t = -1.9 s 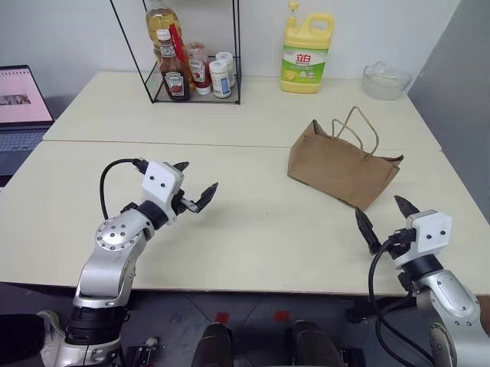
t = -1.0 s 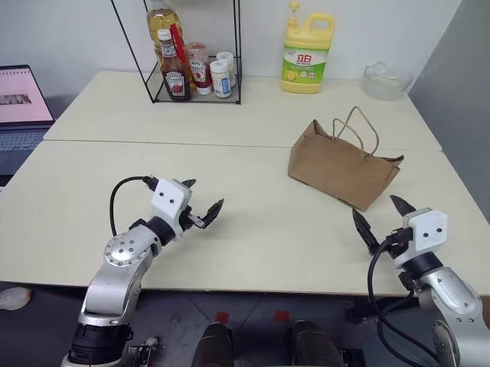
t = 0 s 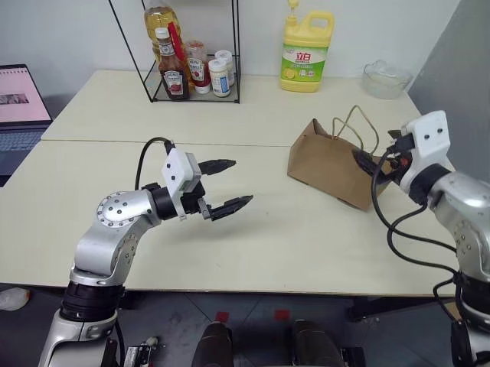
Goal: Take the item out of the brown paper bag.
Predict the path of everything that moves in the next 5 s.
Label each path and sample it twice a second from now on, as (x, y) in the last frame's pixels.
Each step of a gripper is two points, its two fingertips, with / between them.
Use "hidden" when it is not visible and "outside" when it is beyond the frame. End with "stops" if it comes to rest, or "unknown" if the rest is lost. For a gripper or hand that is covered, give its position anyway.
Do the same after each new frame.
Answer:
brown paper bag: (342, 165) (342, 165) (335, 161) (318, 151) (287, 141) (254, 149) (230, 155) (234, 156) (231, 152) (219, 146) (220, 146)
left gripper: (236, 162)/(253, 196) (235, 162)/(253, 196) (226, 163)/(245, 196) (205, 167)/(227, 196) (185, 170)/(211, 194) (181, 172)/(206, 196) (177, 174)/(203, 197) (176, 171)/(203, 193) (155, 155)/(185, 176) (146, 148)/(178, 169) (148, 148)/(179, 170)
right gripper: (352, 150)/(387, 131) (350, 130)/(370, 119) (341, 114)/(345, 111) (313, 92)/(317, 89) (281, 73)/(284, 70) (247, 76)/(249, 73) (217, 80)/(219, 77) (208, 87)/(211, 84) (202, 79)/(204, 76) (199, 70)/(201, 67) (195, 75)/(198, 72)

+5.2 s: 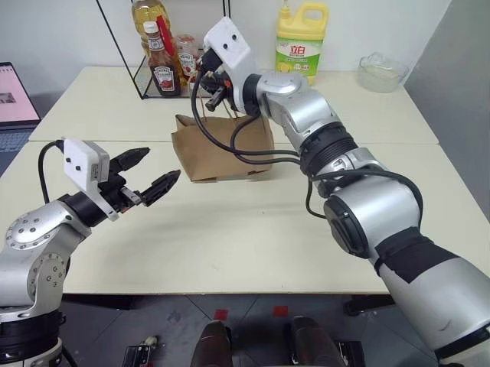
brown paper bag: (224, 148) (228, 150) (231, 151) (234, 152) (234, 152) (234, 152) (233, 155) (232, 171) (230, 188) (229, 197) (229, 197)
left gripper: (150, 149)/(181, 171) (152, 148)/(182, 170) (154, 147)/(184, 169) (156, 143)/(185, 164) (159, 131)/(180, 144) (173, 116)/(181, 122) (188, 114)/(189, 116) (192, 142)/(194, 145) (197, 171)/(199, 174) (202, 200)/(203, 205) (201, 222)/(198, 234)
right gripper: (194, 80)/(196, 77) (207, 96)/(215, 85) (223, 111)/(238, 89) (240, 131)/(261, 102) (263, 176)/(287, 146) (278, 194)/(307, 169) (284, 195)/(314, 172) (281, 208)/(308, 182) (279, 221)/(303, 191) (276, 232)/(297, 198) (273, 261)/(287, 221)

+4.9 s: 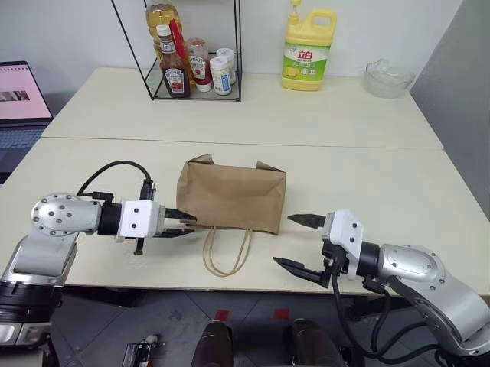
brown paper bag: (229, 197) (229, 197) (229, 197) (232, 195) (235, 192) (238, 189) (240, 183) (240, 184) (240, 185) stops
left gripper: (197, 219)/(195, 230) (217, 231)/(207, 250) (231, 242)/(220, 259) (243, 228)/(240, 233) (248, 209)/(247, 213) (251, 184)/(249, 188) (255, 141)/(255, 145) (250, 130)/(249, 134) (242, 138)/(242, 141) (244, 145)/(243, 148) (244, 142)/(243, 145)
right gripper: (273, 258)/(287, 218) (275, 275)/(286, 232) (274, 274)/(284, 232) (274, 281)/(281, 237) (267, 284)/(262, 240) (247, 273)/(241, 230) (243, 271)/(235, 232) (242, 265)/(236, 226) (244, 257)/(243, 215) (257, 256)/(259, 205) (229, 226)/(242, 183)

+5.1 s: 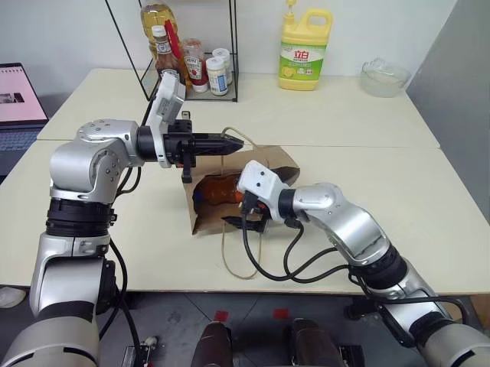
orange soda bottle: (237, 189) (234, 188) (231, 190) (233, 190) (241, 194) (232, 201) (260, 156) (297, 106) (368, 168) (378, 192) (382, 198)
left gripper: (244, 141)/(243, 144) (246, 140)/(245, 143) (248, 138)/(247, 141) (248, 136)/(247, 139) (244, 136)/(243, 139) (247, 133)/(246, 136) (247, 132)/(247, 135) (249, 133)/(248, 136) (249, 133)/(248, 136) (248, 133)/(247, 136) (242, 128)/(245, 139)
right gripper: (221, 218)/(237, 177) (221, 206)/(234, 170) (218, 206)/(226, 172) (220, 204)/(226, 176) (225, 209)/(229, 179) (217, 216)/(220, 183) (249, 173)/(256, 138) (285, 123)/(303, 85) (354, 180)/(363, 152) (358, 212)/(359, 181) (330, 205)/(339, 167)

